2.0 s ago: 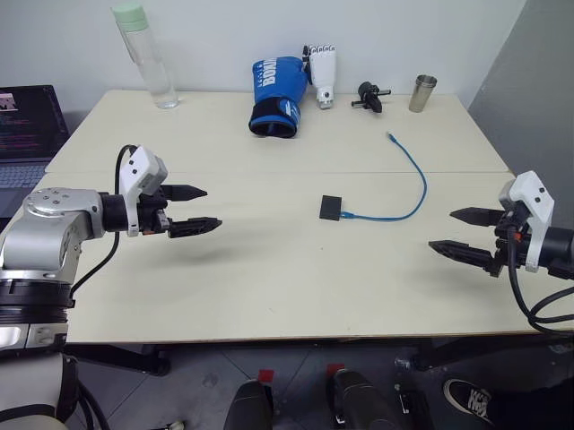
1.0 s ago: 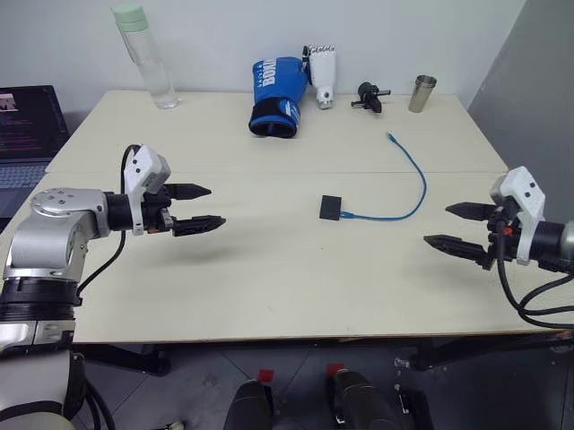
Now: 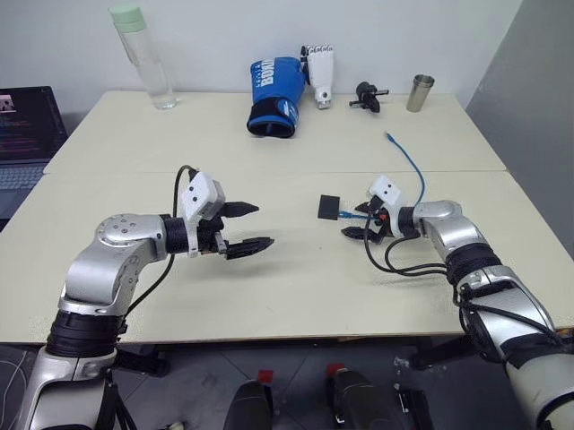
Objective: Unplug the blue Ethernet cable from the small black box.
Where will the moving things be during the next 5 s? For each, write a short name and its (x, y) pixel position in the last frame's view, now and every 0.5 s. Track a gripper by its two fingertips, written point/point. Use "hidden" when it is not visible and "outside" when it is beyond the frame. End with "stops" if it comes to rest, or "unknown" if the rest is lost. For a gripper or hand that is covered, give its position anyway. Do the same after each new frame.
small black box: (330, 208) (329, 207) (325, 203) (339, 189) (311, 167) (300, 169) (301, 168) (298, 174) (279, 169) (282, 169) (283, 168)
blue Ethernet cable: (401, 189) (400, 189) (393, 190) (396, 184) (378, 185) (371, 185) (371, 185) (364, 187) (355, 190) stops
left gripper: (259, 209)/(274, 241) (255, 208)/(272, 239) (255, 206)/(271, 237) (241, 185)/(260, 210) (284, 168)/(297, 196) (297, 163)/(306, 186) (299, 164)/(306, 177) (295, 169)/(301, 180) (278, 169)/(283, 175) stops
right gripper: (354, 209)/(341, 231) (350, 211)/(339, 226) (342, 211)/(339, 215) (361, 195)/(359, 202) (338, 175)/(335, 182) (327, 177)/(326, 185) (326, 175)/(324, 182) (321, 168)/(313, 199) (341, 155)/(335, 178) (315, 168)/(309, 184) (305, 175)/(300, 189)

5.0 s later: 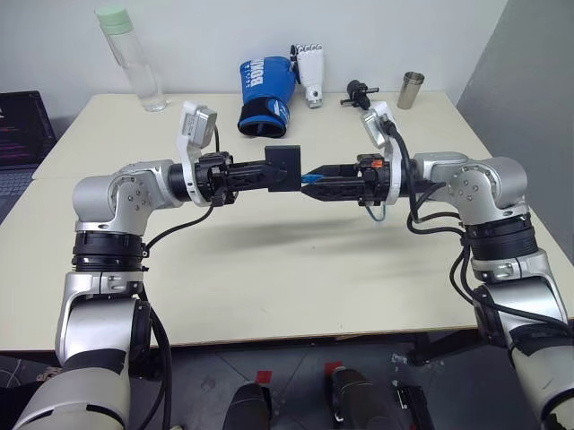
small black box: (283, 168) (282, 167) (282, 168) (283, 168) (283, 168) (281, 168) (275, 168) (268, 167) (266, 170) (265, 170) (252, 170)
blue Ethernet cable: (357, 191) (355, 191) (355, 192) (358, 193) (358, 193) (365, 196) (375, 201) (385, 212) (395, 217) stops
left gripper: (283, 168)/(288, 174) (282, 167)/(287, 173) (282, 167)/(287, 173) (283, 168)/(288, 174) (283, 168)/(288, 174) (280, 168)/(285, 174) (274, 168)/(279, 173) (268, 167)/(273, 172) (266, 170)/(272, 176) (264, 170)/(270, 176) (252, 170)/(258, 175)
right gripper: (305, 175)/(300, 189) (304, 176)/(300, 186) (304, 176)/(300, 182) (308, 175)/(305, 180) (307, 176)/(303, 182) (314, 178)/(311, 183) (330, 186)/(327, 191) (337, 200)/(335, 205) (346, 213)/(344, 219) (358, 204)/(341, 223) (357, 185)/(336, 216)

